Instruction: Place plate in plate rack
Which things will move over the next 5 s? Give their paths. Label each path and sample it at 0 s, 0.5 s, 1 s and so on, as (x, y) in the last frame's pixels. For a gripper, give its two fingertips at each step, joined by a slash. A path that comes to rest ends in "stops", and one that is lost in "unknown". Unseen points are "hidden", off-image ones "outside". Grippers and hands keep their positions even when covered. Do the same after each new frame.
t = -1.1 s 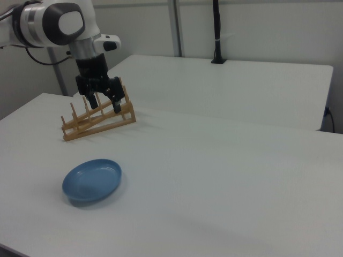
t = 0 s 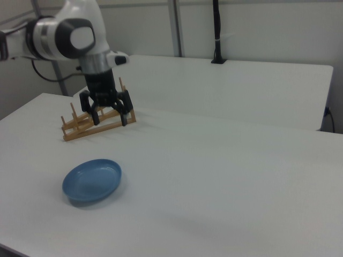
blue plate: (92, 180) (92, 180) (92, 180) (92, 180) (94, 171) (95, 161) (96, 148) (95, 116) (93, 84) (92, 75) (93, 88)
gripper: (124, 125)/(99, 124) (141, 156)/(117, 159) (137, 166)/(119, 169) (124, 175)/(119, 176) (123, 180)/(116, 181) (122, 173)/(118, 174) (120, 133)/(119, 134) (111, 83)/(110, 83) (99, 63)/(99, 63) (96, 75)/(96, 76) (95, 86)/(94, 87)

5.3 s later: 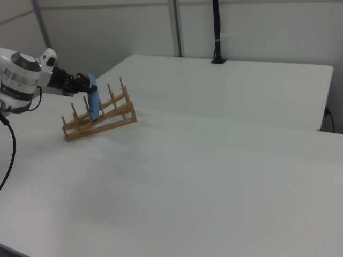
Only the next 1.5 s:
gripper: (96, 89)/(92, 91) (95, 78)/(84, 83) (96, 69)/(83, 70) (112, 85)/(93, 83)

